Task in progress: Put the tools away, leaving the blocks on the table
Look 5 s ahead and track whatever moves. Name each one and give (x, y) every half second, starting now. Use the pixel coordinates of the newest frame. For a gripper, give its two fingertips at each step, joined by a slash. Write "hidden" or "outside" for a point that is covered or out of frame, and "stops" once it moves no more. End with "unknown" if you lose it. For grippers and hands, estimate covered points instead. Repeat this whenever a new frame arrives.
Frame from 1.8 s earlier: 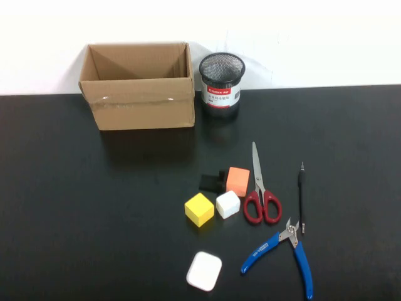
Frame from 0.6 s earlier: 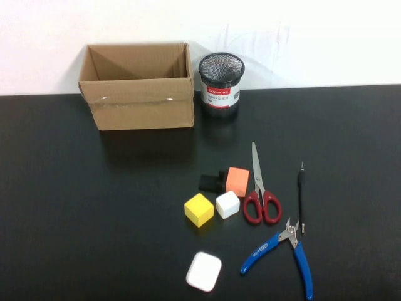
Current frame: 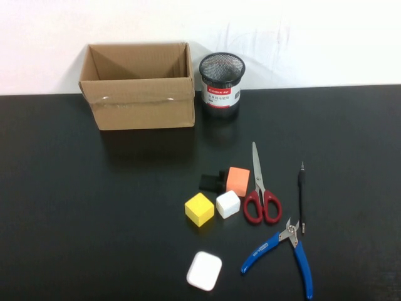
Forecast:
black pen-shaped screwdriver: (302, 197) (302, 197) (302, 197) (302, 197) (302, 197) (302, 197) (302, 197) (302, 197) (302, 197) (299, 183) (285, 115)
robot's right gripper: outside outside outside outside outside outside outside outside (318, 183)/(337, 183) (289, 178)/(303, 178) (294, 176)/(297, 176)

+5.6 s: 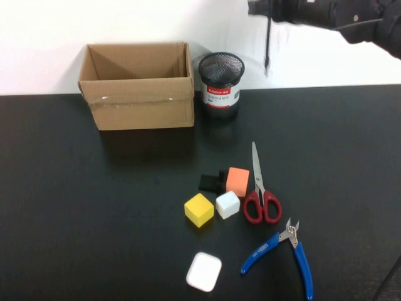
black pen-shaped screwdriver: (268, 33) (231, 24) (225, 61) (225, 70) (225, 70) (225, 70) (225, 70) hidden hidden (225, 70) (225, 70)
red-handled scissors: (261, 193) (261, 193) (261, 193) (261, 193) (261, 193) (267, 191) (253, 133) (181, 62) (150, 71) (161, 96) (164, 99)
robot's right gripper: (268, 7)/(271, 7) outside (218, 13)/(237, 10) (264, 95)/(287, 90) (251, 166)/(273, 165) (257, 179)/(266, 177) (247, 121)/(250, 121) outside (131, 5)/outside (158, 18)/(174, 9) (251, 79)/(263, 69)

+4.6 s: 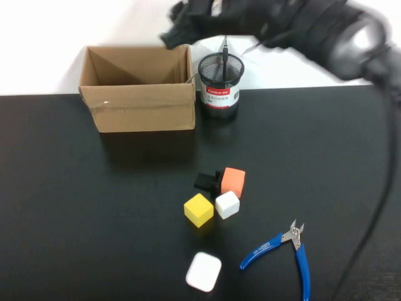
blue-handled cutting pliers: (286, 256) (286, 256) (286, 256) (286, 256) (279, 255) (266, 167) (198, 69) (143, 28) (133, 69) (127, 89) (122, 89)
robot's right gripper: (175, 18)/(189, 8) (262, 86)/(275, 77) (327, 210)/(344, 207) (293, 252)/(319, 248) (291, 276)/(305, 273) (292, 215)/(296, 213) (210, 36)/(214, 34) (151, 28)/(154, 26) (151, 52)/(160, 46) (149, 22)/(162, 15) (220, 24)/(223, 23)

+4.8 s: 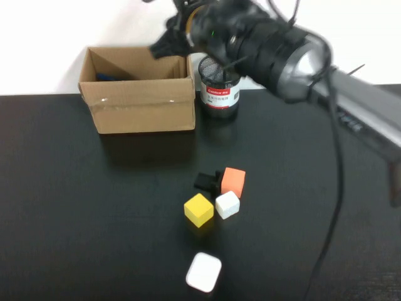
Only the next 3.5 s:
robot's right gripper: (181, 29)/(193, 23) outside (338, 12)/(338, 12) (385, 234)/(385, 233) outside outside outside outside

